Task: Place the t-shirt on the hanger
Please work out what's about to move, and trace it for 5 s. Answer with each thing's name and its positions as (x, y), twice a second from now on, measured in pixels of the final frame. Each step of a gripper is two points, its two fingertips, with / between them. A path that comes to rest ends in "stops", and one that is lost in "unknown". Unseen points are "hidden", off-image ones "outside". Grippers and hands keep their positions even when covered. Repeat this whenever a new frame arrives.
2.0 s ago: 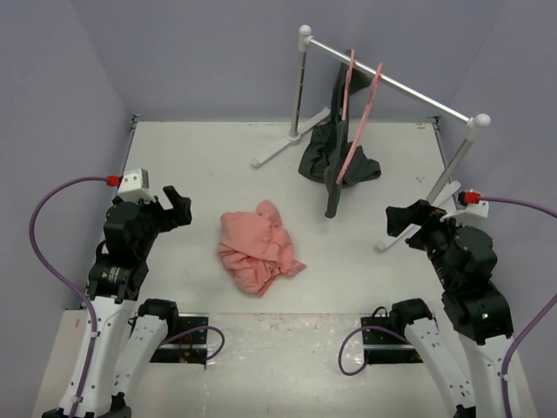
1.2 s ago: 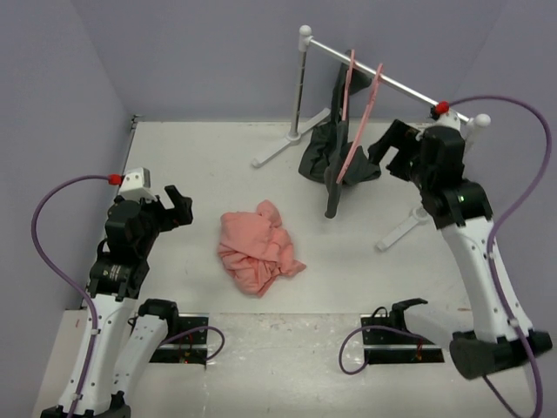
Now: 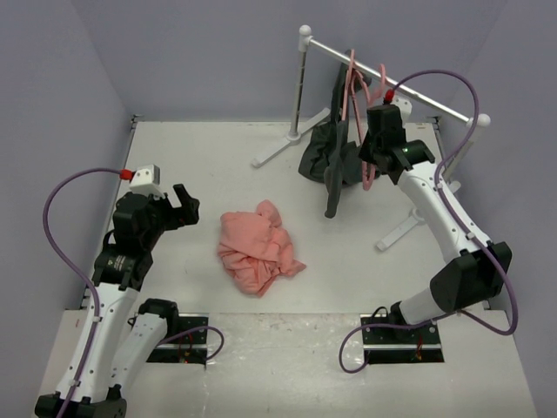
pink plastic hanger: (366, 122) (376, 127) (384, 131) (393, 132) (398, 134) (397, 138) (397, 141) (396, 143) (396, 152) (396, 169) (391, 181)
robot's left gripper: (166, 205)/(197, 201) (168, 206)/(199, 202) (205, 219)/(234, 218) (214, 226)/(243, 224) (206, 228)/(235, 226) (192, 215)/(224, 213) (191, 219)/(223, 217) (190, 219)/(221, 218) (193, 221)/(225, 219) (214, 237)/(243, 238) (235, 241)/(236, 241)
robot's right gripper: (367, 150)/(373, 152) (373, 151)/(374, 151) (382, 154)/(383, 154) (388, 161)/(389, 161) (391, 149)/(392, 150) (382, 166)/(391, 168) (383, 167)/(398, 171) (387, 169)/(389, 169) (394, 164)/(395, 165) (398, 185)/(399, 185) (391, 214)/(392, 214)

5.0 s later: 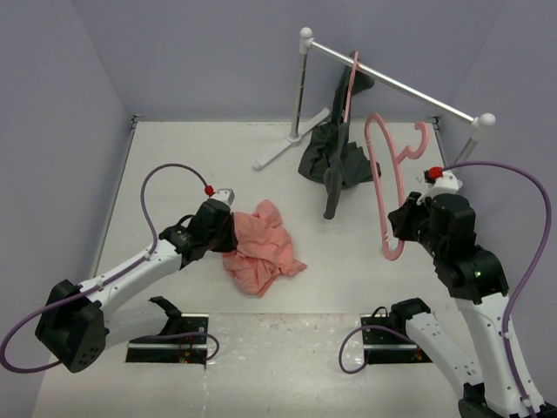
pink t-shirt: (260, 248) (261, 215) (268, 206) (272, 225) (275, 242) (275, 244) stops
pink plastic hanger: (391, 181) (379, 183) (371, 184) (368, 183) (365, 183) (357, 186) (349, 189) (345, 190) (342, 190) (338, 191) (334, 194)
dark gray t-shirt with its hanger: (340, 144) (340, 142) (339, 140) (338, 140) (337, 140) (334, 139) (332, 137) stops
robot's left gripper: (235, 241)/(236, 241) (224, 184)/(224, 184) (245, 190)/(248, 191) (250, 217)/(275, 229) (269, 228)/(278, 233) (260, 236)/(260, 236) (241, 259)/(241, 259) (225, 263)/(253, 275) (223, 225)/(243, 226) (230, 231)/(245, 232) (235, 236)/(239, 237)
robot's right gripper: (391, 214)/(392, 214) (373, 220)/(374, 220) (377, 221)/(378, 221) (376, 217)/(377, 217) (372, 217)/(373, 217) (367, 218)/(368, 218) (361, 221)/(362, 221) (360, 222)/(360, 221) (357, 223)/(358, 223) stops

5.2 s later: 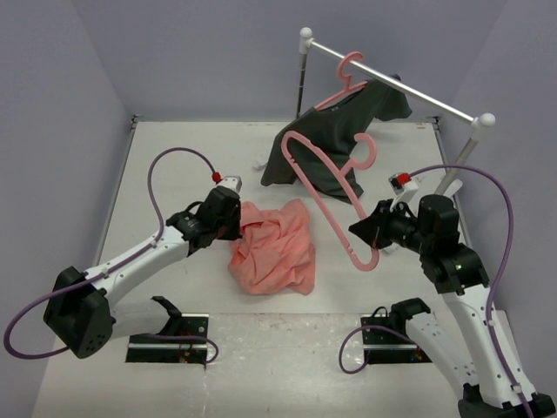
pink t-shirt: (273, 248) (272, 246) (272, 245) (271, 244) (271, 244) (269, 241) (262, 227) (261, 217) (264, 213) (265, 225) (258, 239)
pink plastic hanger: (332, 195) (313, 211) (304, 232) (295, 233) (291, 232) (294, 232) (286, 205) (280, 188) (281, 186) (283, 204) (273, 227)
robot's left gripper: (238, 229)/(238, 229) (236, 197)/(236, 197) (237, 191)/(237, 191) (244, 197)/(244, 197) (235, 189)/(235, 189) (250, 197)/(250, 197) (256, 185)/(256, 185) (267, 194)/(267, 194) (230, 165)/(256, 173) (256, 145)/(270, 189) (267, 190)/(270, 228)
robot's right gripper: (351, 227)/(352, 227) (338, 242)/(339, 242) (331, 267)/(331, 266) (318, 253)/(319, 253) (310, 257)/(311, 256) (311, 262)/(311, 261) (301, 229)/(301, 229) (293, 210)/(294, 210) (303, 210)/(304, 210) (320, 224)/(321, 223) (314, 240)/(314, 238)

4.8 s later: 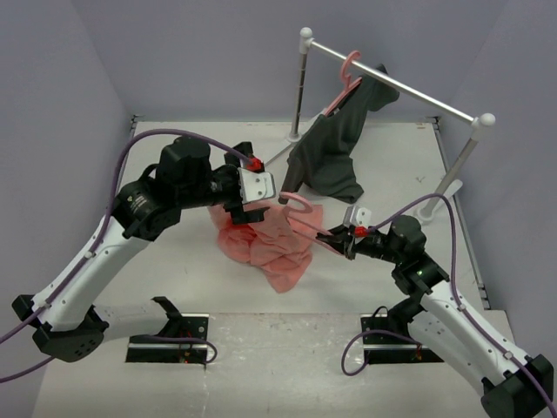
pink t-shirt: (266, 239) (255, 240) (252, 242) (250, 243) (248, 244) (247, 245) (246, 245) (244, 246) (242, 246) (257, 234) (266, 233)
pink plastic hanger: (280, 221) (270, 229) (266, 226) (261, 220) (256, 215) (256, 212) (257, 212) (253, 210) (254, 213) (260, 217) (274, 214)
robot's left gripper: (263, 164)/(270, 206) (265, 216)/(266, 228) (263, 226)/(263, 227) (247, 203)/(247, 203) (244, 213)/(244, 214) (243, 211)/(244, 211) (242, 212)/(242, 213) (239, 212)/(240, 212) (237, 214)/(238, 215) (232, 221)/(232, 222) (251, 221)/(251, 221)
robot's right gripper: (316, 236)/(316, 234) (313, 239)/(313, 238) (312, 235)/(312, 234) (322, 197)/(347, 186) (284, 227)/(295, 233) (271, 242)/(282, 248) (284, 226)/(295, 233) (271, 247)/(280, 251) (293, 230)/(293, 230) (327, 176)/(327, 176) (334, 178)/(335, 178)

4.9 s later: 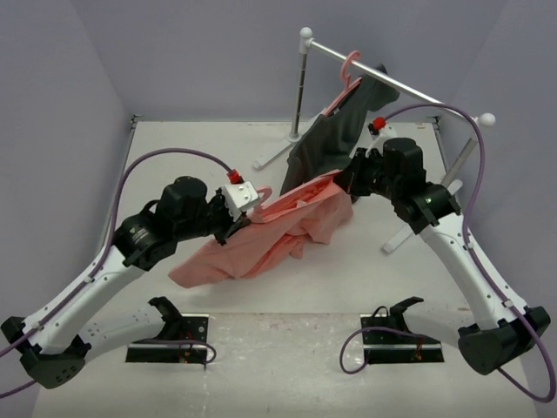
pink t-shirt: (265, 233) (272, 231) (272, 229) (285, 243) (295, 246) (313, 238) (318, 240) (314, 234) (313, 241) (302, 248) (301, 248)
pink plastic hanger: (273, 214) (277, 213) (283, 207) (297, 224) (300, 226) (321, 219) (329, 219) (329, 209) (318, 214) (307, 222) (308, 222)
robot's left gripper: (250, 220)/(250, 221) (262, 215)/(263, 216) (269, 204)/(269, 204) (279, 222)/(279, 223) (274, 201)/(277, 226) (195, 185)/(224, 198) (228, 189)/(236, 193) (197, 175)/(197, 175) (252, 151)/(266, 185) (317, 195)/(313, 214) (322, 205)/(322, 206)
robot's right gripper: (336, 178)/(336, 178) (301, 184)/(303, 183) (331, 188)/(353, 179) (303, 207)/(309, 189) (297, 193)/(297, 193) (333, 178)/(334, 177) (344, 178)/(345, 177) (355, 174)/(356, 173) (331, 175)/(331, 174) (320, 189)/(320, 188) (320, 192)/(321, 190)

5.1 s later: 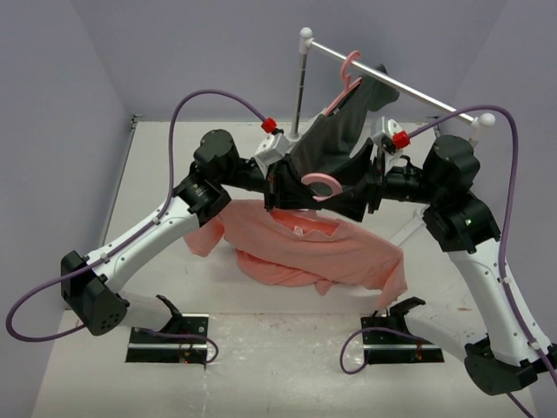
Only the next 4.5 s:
pink t-shirt: (302, 248) (297, 240) (303, 221) (331, 211) (354, 225) (359, 206) (359, 202) stops
pink plastic hanger: (309, 222) (301, 213) (326, 189) (364, 177) (384, 193) (412, 140) stops
robot's left gripper: (322, 205)/(322, 205) (313, 198)/(313, 198) (282, 126)/(294, 154) (124, 130)/(164, 128) (171, 195)/(206, 200) (181, 209)/(214, 215) (182, 210)/(214, 216) (156, 212)/(188, 205) (145, 211)/(178, 202) (147, 211)/(180, 203)
robot's right gripper: (320, 201)/(323, 180) (329, 225)/(333, 215) (343, 217)/(343, 215) (428, 199)/(429, 198) (391, 216)/(392, 216) (401, 159)/(403, 160) (397, 157)/(398, 157) (380, 153)/(412, 165) (403, 205)/(439, 207) (399, 227)/(434, 228)

